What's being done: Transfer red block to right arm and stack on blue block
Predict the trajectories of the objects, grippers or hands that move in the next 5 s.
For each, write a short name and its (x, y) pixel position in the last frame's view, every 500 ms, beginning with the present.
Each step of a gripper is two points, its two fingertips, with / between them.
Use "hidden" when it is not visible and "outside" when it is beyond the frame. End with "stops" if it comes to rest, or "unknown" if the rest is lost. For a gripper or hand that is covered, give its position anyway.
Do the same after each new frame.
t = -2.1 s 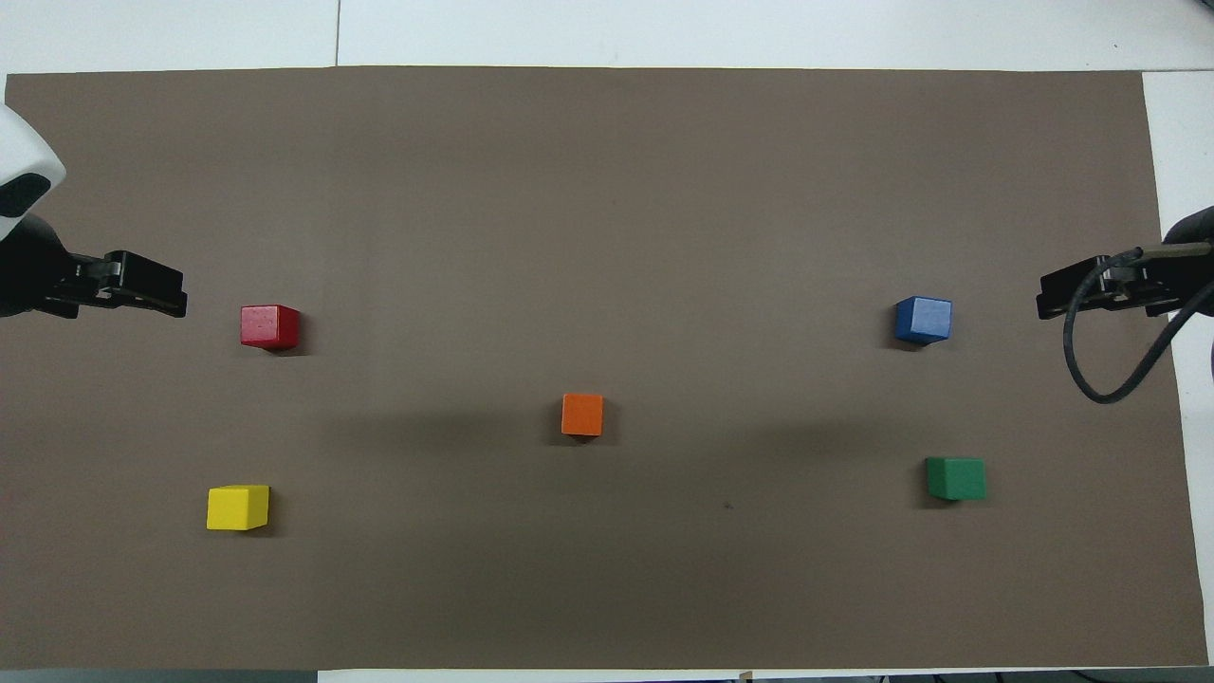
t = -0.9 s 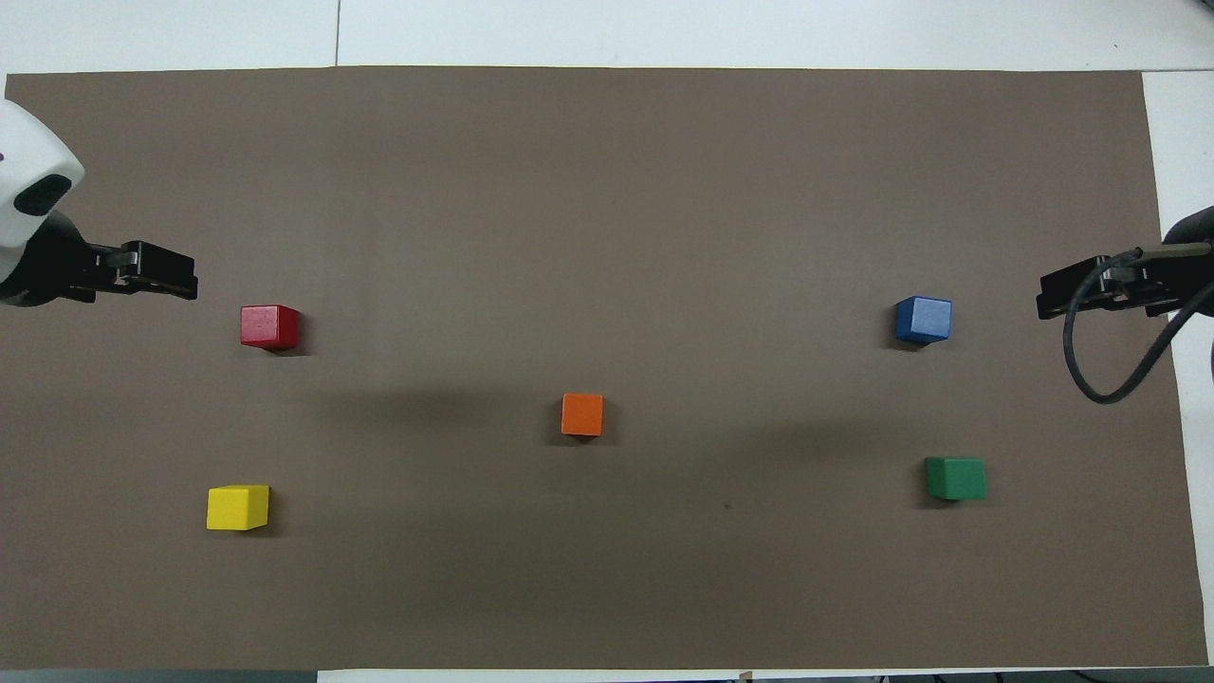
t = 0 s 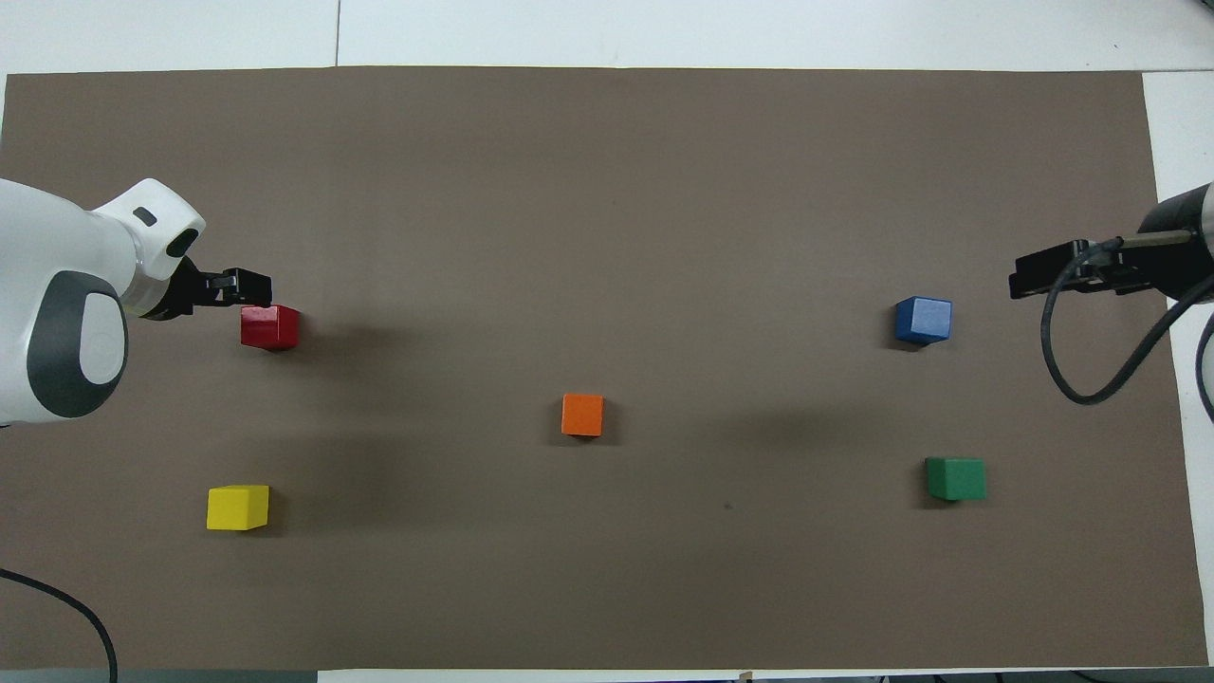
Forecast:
red block: (269, 326) (269, 326) (277, 330) (267, 331) (293, 339) (366, 332) (437, 279) (520, 260) (577, 264) (586, 260) (577, 255)
robot's left gripper: (259, 296)/(186, 303) (292, 313)/(225, 321) (299, 333)/(258, 337) (286, 319)/(247, 335) (309, 322)/(276, 365) (403, 296)/(390, 361) (468, 247)/(472, 311) (547, 223)/(563, 285) (590, 226)/(610, 286) (595, 228)/(616, 284) (585, 219)/(607, 275)
robot's right gripper: (1113, 281)/(1015, 284) (919, 274)/(870, 260) (763, 246)/(775, 204) (691, 245)/(752, 199) (605, 266)/(675, 224) (563, 268)/(629, 232) (553, 266)/(621, 231) (549, 259)/(616, 225) (539, 255)/(603, 220) (535, 247)/(592, 214) (524, 233)/(557, 212)

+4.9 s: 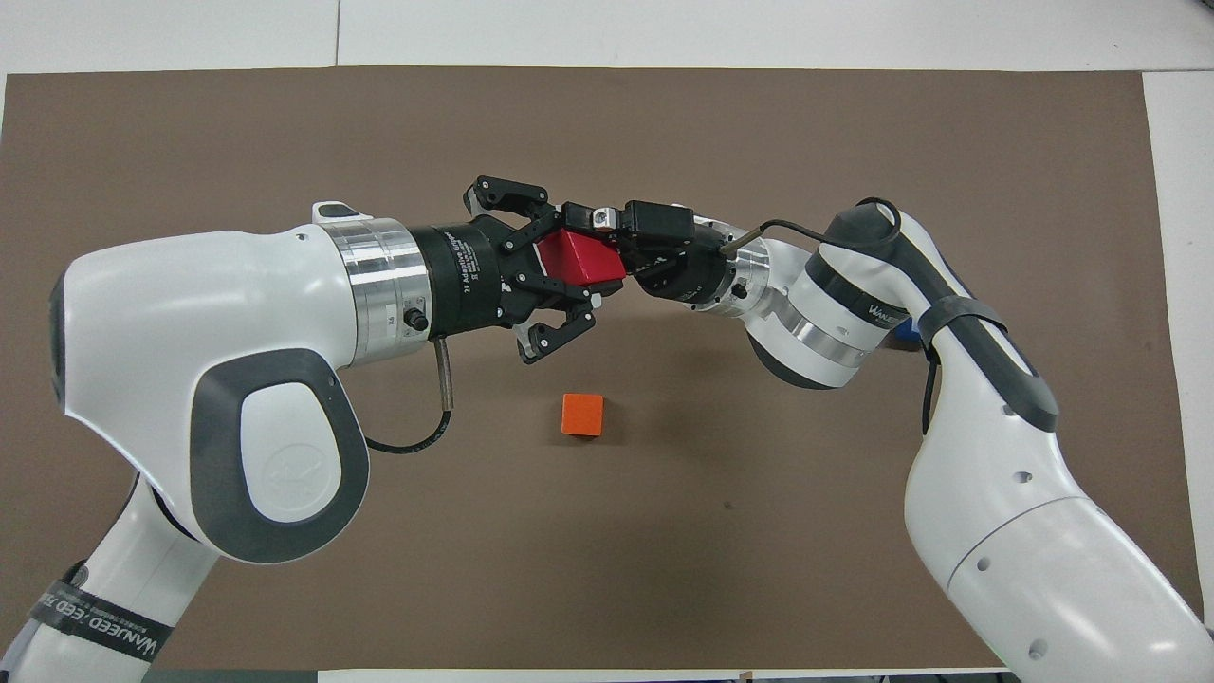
red block: (580, 256) (567, 251) (559, 250) (581, 232) (678, 219) (842, 231) (990, 235) (994, 224) (966, 240) (964, 260) (954, 278)
robot's left gripper: (590, 222)/(612, 278) (581, 217)/(603, 273) (479, 193)/(507, 294) (384, 195)/(392, 296) (291, 215)/(265, 303) (244, 265)/(166, 314) (216, 287)/(122, 310) (230, 306)/(134, 325) (241, 324)/(143, 330) (199, 309)/(99, 304) (197, 301)/(97, 296)
robot's right gripper: (529, 235)/(563, 215) (520, 230)/(553, 209) (513, 223)/(543, 202) (520, 203)/(546, 178) (632, 194)/(634, 165) (810, 213)/(794, 196) (984, 214)/(942, 209) (1007, 198)/(956, 199) (967, 215)/(922, 217) (980, 236)/(937, 241) (967, 245)/(925, 250)

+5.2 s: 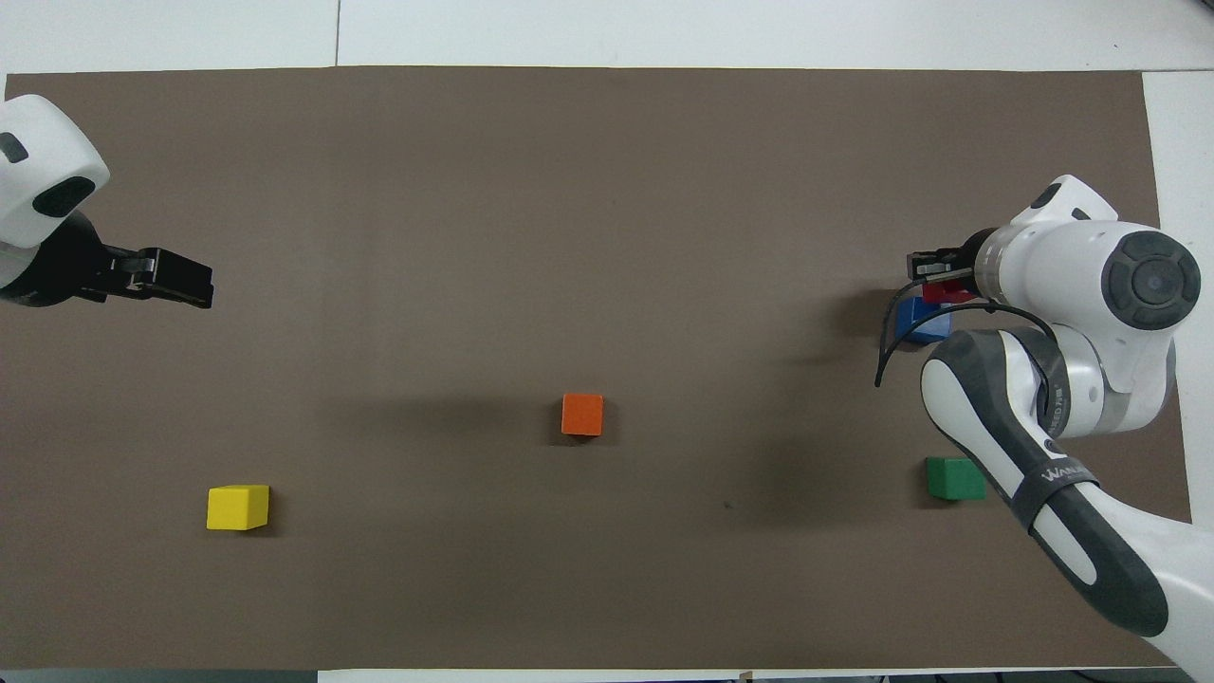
red block: (948, 285) (943, 299) (936, 302) (939, 309) stops
robot's right gripper: (961, 253)/(919, 258) (954, 272)/(914, 277) (948, 275)/(908, 277) (951, 284)/(911, 285) stops

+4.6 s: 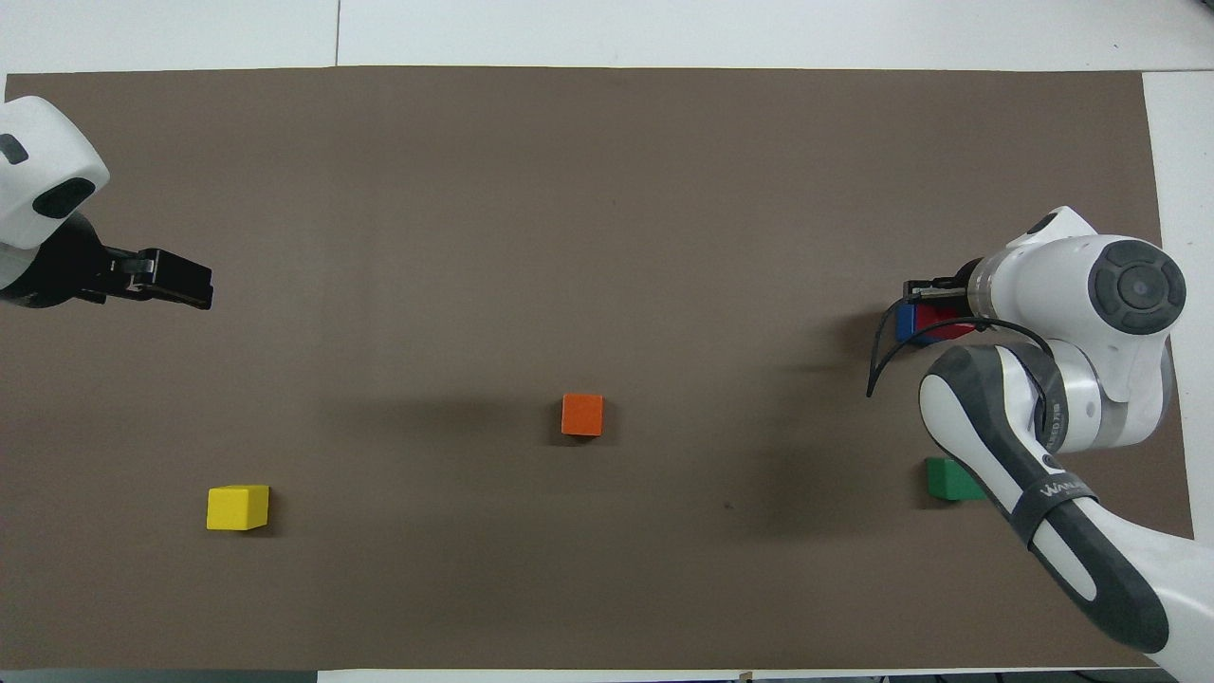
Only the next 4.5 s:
robot's right gripper: (956, 291)/(915, 291) (956, 291)/(915, 291) (960, 291)/(911, 291) (980, 288)/(909, 288) (1027, 261)/(942, 259) (1080, 305)/(984, 307) (1094, 307)/(996, 310) (1120, 300)/(1021, 299) (1121, 305)/(1022, 306) (1120, 315)/(1021, 316)

